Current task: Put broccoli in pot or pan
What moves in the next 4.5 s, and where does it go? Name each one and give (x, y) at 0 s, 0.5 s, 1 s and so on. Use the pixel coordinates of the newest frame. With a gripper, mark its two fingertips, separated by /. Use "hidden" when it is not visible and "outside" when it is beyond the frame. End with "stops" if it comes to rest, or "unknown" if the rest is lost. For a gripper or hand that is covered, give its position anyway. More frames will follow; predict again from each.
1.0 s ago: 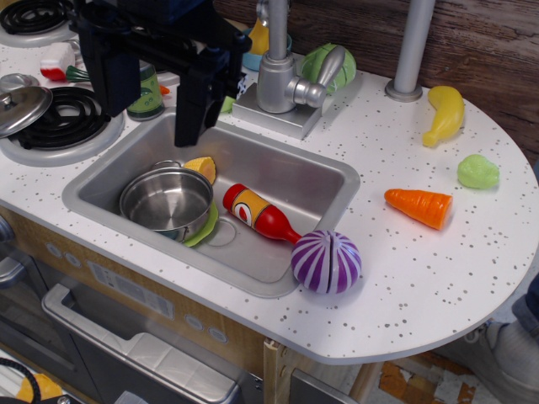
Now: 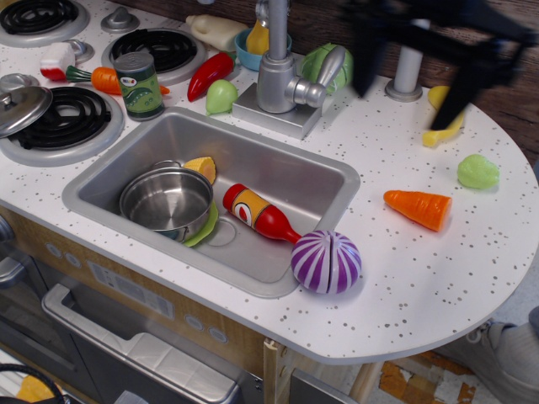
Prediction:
light green toy broccoli: (478, 172) (478, 172) (478, 172) (477, 171) (476, 171) (444, 146) (413, 120) (288, 110) (178, 174) (168, 206)
black robot gripper: (360, 95)/(436, 130) (470, 118)/(537, 148) (472, 142)/(531, 165) (460, 150)/(514, 168) (450, 168)/(501, 187) (417, 146)/(468, 164) (385, 123)/(435, 141) (262, 116)/(309, 134) (156, 181)/(198, 195) (146, 183)/(190, 198)

